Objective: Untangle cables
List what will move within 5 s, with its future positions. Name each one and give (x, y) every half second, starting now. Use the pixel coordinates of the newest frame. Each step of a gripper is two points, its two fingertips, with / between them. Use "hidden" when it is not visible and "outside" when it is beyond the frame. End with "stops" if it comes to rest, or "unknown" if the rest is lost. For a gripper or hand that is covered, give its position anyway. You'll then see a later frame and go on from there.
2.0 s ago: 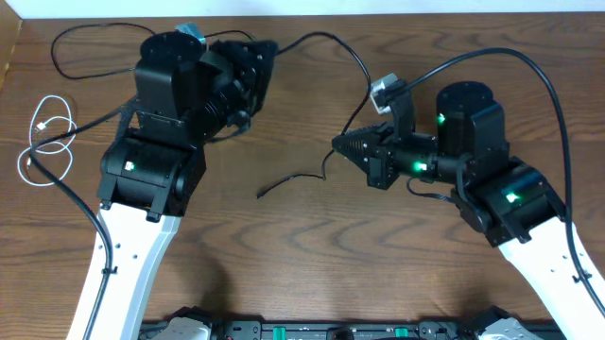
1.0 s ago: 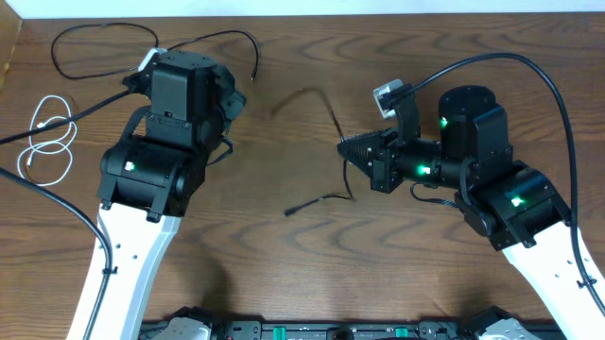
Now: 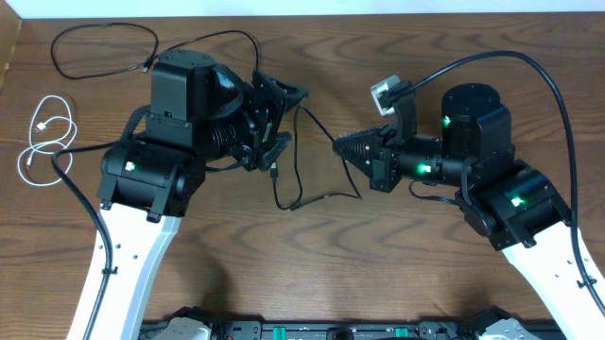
black USB cable: (314, 165) (308, 167) (306, 169) (304, 169) (260, 159) (216, 150) (172, 140) (169, 151) (173, 159) stops
robot's left gripper: (290, 133)/(305, 94) (296, 130)/(306, 100) (301, 127)/(308, 107) (308, 122)/(309, 118) (305, 119)/(306, 117) (239, 93)/(240, 92) (123, 93)/(124, 91) (106, 130)/(106, 128) (128, 151)/(132, 143) (110, 128)/(123, 99) (118, 168)/(137, 140)
robot's right gripper: (334, 145)/(334, 145) (324, 142)/(324, 142) (319, 144)/(319, 144) (318, 147)/(318, 147) (317, 147)/(318, 146) (318, 163)/(341, 148) (319, 160)/(344, 145) (320, 159)/(346, 144) (321, 155)/(352, 140) stops

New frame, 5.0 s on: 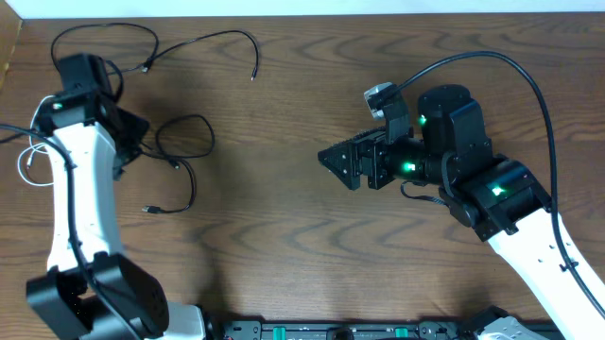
black USB cable: (170, 160) (172, 160) (172, 155) (155, 137) (147, 130) (150, 136) (153, 141) (149, 143) (145, 145) (141, 146) (138, 146)
robot's left gripper: (115, 166)/(134, 137) (147, 169)/(168, 142) (164, 148)/(167, 145) (152, 104)/(153, 103) (144, 144)/(154, 122) (134, 142)/(153, 111) (97, 103)/(109, 87) (124, 128)/(125, 127) (115, 123)/(116, 122) (101, 84)/(110, 71) (254, 70)/(300, 81)
robot's right gripper: (320, 156)/(352, 142) (321, 157)/(353, 144) (321, 158)/(353, 144) (321, 158)/(354, 145) (322, 157)/(355, 144) (322, 158)/(355, 145) (320, 157)/(354, 144) (318, 157)/(352, 148) (317, 158)/(351, 150) (320, 163)/(353, 157) (355, 159)/(393, 163)

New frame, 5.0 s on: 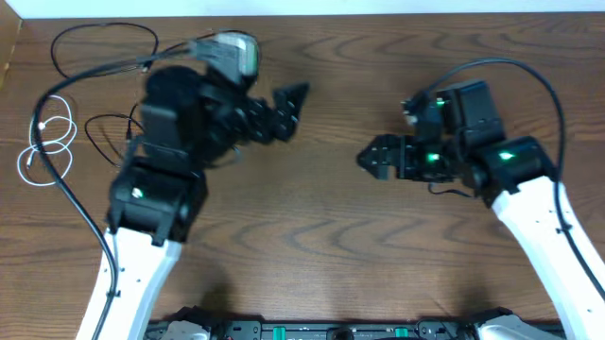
robot's left gripper: (258, 74)/(305, 86) (175, 160)/(236, 171) (147, 236)/(206, 245) (146, 272)/(204, 280) (145, 279)/(203, 287) stops
robot's right gripper: (359, 159)/(397, 163) (416, 200)/(462, 192) (434, 229)/(488, 221) (434, 228)/(486, 224) (437, 234)/(491, 231) (447, 201)/(501, 202) (451, 188)/(504, 188) (448, 191)/(500, 189) (453, 190)/(506, 189) stops

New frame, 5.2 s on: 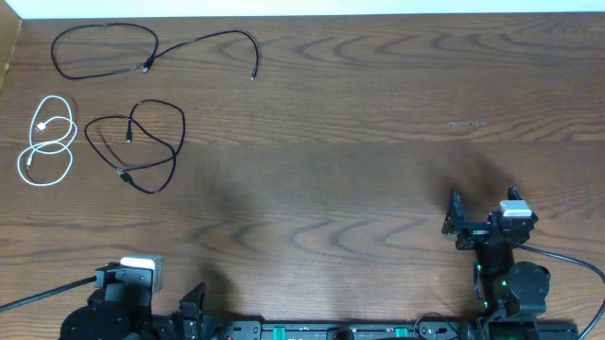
robot's left gripper: (145, 279)/(203, 286) (144, 282)/(202, 290) (138, 258)/(201, 262) (167, 218)/(225, 234) (181, 204)/(235, 218) (188, 195)/(238, 203) (191, 189)/(239, 195) stops

